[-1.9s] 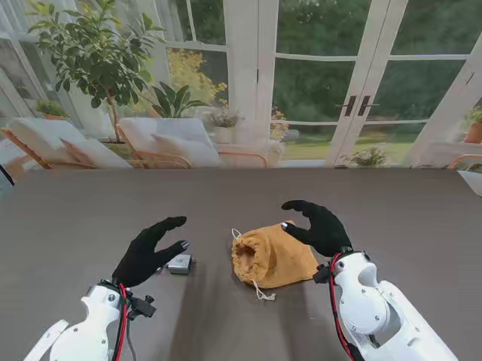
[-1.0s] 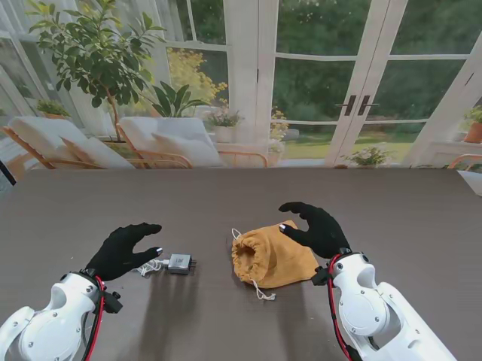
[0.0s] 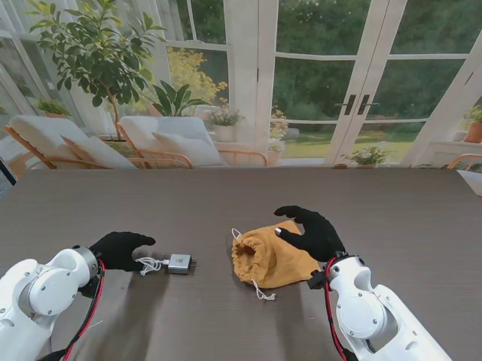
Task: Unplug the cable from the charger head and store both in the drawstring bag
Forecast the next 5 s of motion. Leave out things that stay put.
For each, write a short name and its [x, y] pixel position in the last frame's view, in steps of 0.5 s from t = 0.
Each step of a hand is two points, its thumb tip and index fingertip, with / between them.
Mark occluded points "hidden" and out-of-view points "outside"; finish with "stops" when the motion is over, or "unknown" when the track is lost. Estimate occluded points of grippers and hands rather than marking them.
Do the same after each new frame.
coiled white cable: [151, 265] [151, 265] [151, 265] [155, 259] [160, 252] [165, 241] [174, 228] [192, 221] [204, 220] [207, 220] [210, 221]
grey charger head: [180, 264] [180, 264] [180, 264] [183, 252] [184, 244] [186, 243] [195, 235] [215, 232] [227, 232] [231, 228] [232, 230]
left hand: [143, 266]/[155, 241] [147, 268]/[162, 247] [145, 270]/[154, 256] [151, 265]/[157, 252] [159, 259]/[162, 247] [169, 246]/[168, 236] [179, 231]/[177, 221] [196, 224]/[195, 214] [208, 223]/[207, 213] [211, 223]/[210, 212] [214, 224]/[213, 213]
right hand: [276, 230]/[275, 213] [276, 230]/[274, 214] [275, 232]/[273, 216] [273, 233]/[272, 217] [272, 235]/[270, 219] [268, 238]/[267, 221] [258, 234]/[257, 218] [238, 236]/[238, 210] [226, 242]/[231, 208] [224, 241]/[229, 214] [224, 243]/[225, 217]

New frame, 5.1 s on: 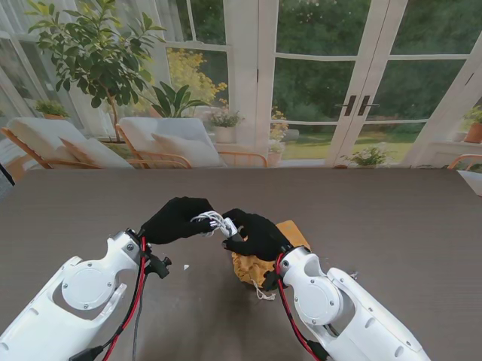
coiled white cable: [210, 221] [211, 221] [209, 221] [206, 220] [204, 218] [197, 214] [190, 211] [184, 212] [180, 217] [176, 222] [176, 226]
grey charger head: [233, 230] [230, 236] [228, 241] [227, 243] [226, 244] [222, 250] [218, 256] [209, 267] [200, 280] [197, 289] [197, 293]
left hand: [215, 224]/[214, 214] [216, 225]/[214, 214] [213, 222]/[211, 211] [210, 220]/[209, 210] [207, 218]/[206, 208] [199, 215]/[197, 205] [191, 213]/[189, 201] [185, 214]/[182, 203] [181, 218]/[178, 207] [178, 224]/[175, 213] [178, 228]/[175, 217]
right hand: [224, 244]/[224, 217] [219, 249]/[229, 223] [218, 255]/[228, 227] [217, 258]/[227, 228] [216, 260]/[225, 230] [213, 267]/[221, 235] [209, 273]/[217, 240] [201, 285]/[206, 250] [196, 300]/[194, 264] [196, 308]/[188, 275] [197, 309]/[186, 279]

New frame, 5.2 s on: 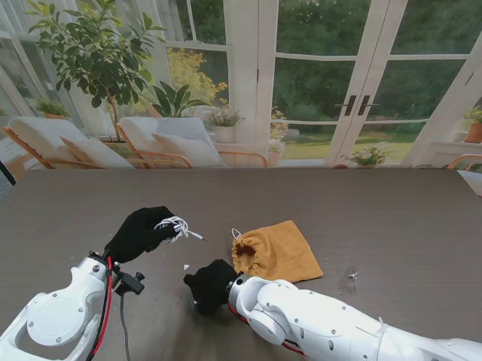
right hand: [197, 309]/[185, 280] [196, 306]/[182, 274] [192, 303]/[181, 266] [201, 297]/[187, 262] [195, 288]/[191, 254] [218, 266]/[220, 235] [239, 248]/[246, 219] [245, 251]/[251, 221] [246, 255]/[251, 225] [249, 255]/[251, 228] [252, 255]/[251, 232]

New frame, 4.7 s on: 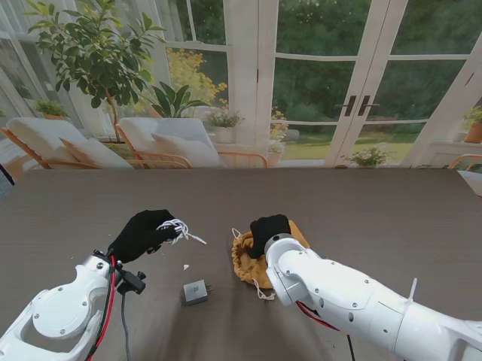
coiled white cable: [178, 230] [178, 232] [178, 233] [178, 232] [184, 225] [193, 211] [200, 208] [200, 212] [204, 213] [206, 215] [209, 217]
mustard drawstring bag: [274, 255] [274, 255] [274, 255] [270, 252] [255, 252] [242, 253] [232, 254] [229, 255] [224, 255] [221, 253] [221, 252]
left hand: [180, 232]/[175, 220] [180, 233]/[175, 222] [180, 234]/[175, 223] [180, 232]/[176, 221] [185, 226]/[182, 215] [194, 213]/[192, 202] [203, 209]/[201, 199] [204, 214]/[203, 203] [209, 214]/[207, 204] [210, 217]/[209, 207] [212, 218]/[213, 208]
right hand: [251, 254]/[252, 229] [253, 255]/[250, 234] [254, 253]/[251, 235] [251, 242]/[255, 226] [246, 234]/[253, 223] [237, 229]/[246, 219] [228, 229]/[238, 219] [226, 226]/[237, 217] [224, 225]/[235, 215] [221, 221]/[233, 213] [221, 220]/[233, 211]

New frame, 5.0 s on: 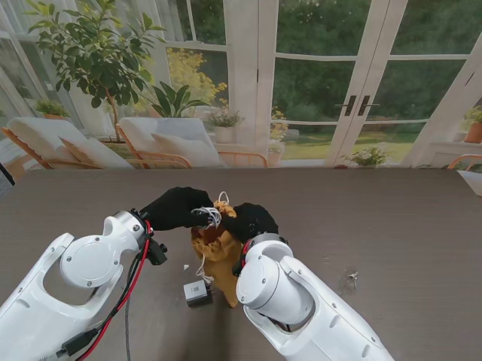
mustard drawstring bag: [221, 252] [223, 251] [226, 246] [229, 241] [230, 241] [231, 242] stops
left hand: [212, 218]/[213, 208] [209, 214]/[211, 204] [202, 223]/[203, 211] [197, 252]/[197, 232] [201, 276]/[201, 249] [202, 288]/[201, 259] [203, 300]/[202, 269] [198, 299]/[203, 270] [198, 299]/[206, 271] [198, 301]/[205, 271] [194, 300]/[199, 270]
right hand: [221, 220]/[233, 211] [222, 219]/[234, 210] [225, 217]/[236, 209] [228, 215]/[239, 206] [229, 215]/[241, 206] [230, 215]/[242, 207] [231, 216]/[242, 208] stops

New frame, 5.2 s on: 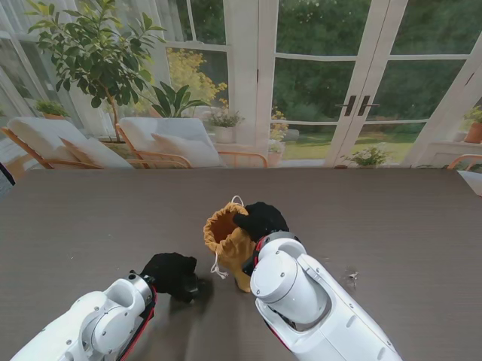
grey charger head: [188, 284] [188, 254] [197, 229] [205, 225] [212, 225] [214, 230] [214, 228] [215, 227] [214, 224] [213, 216] [215, 219]
left hand: [191, 299]/[195, 269] [193, 270]/[190, 239] [204, 247]/[199, 215] [215, 242]/[209, 211] [224, 242]/[216, 212] [227, 248]/[218, 217] [227, 246]/[219, 216] [225, 244]/[221, 215] [224, 241]/[220, 214] [224, 233]/[220, 208] [225, 235]/[224, 211]
right hand: [233, 218]/[245, 209] [232, 219]/[243, 211] [230, 221]/[242, 213] [228, 221]/[240, 213] stops

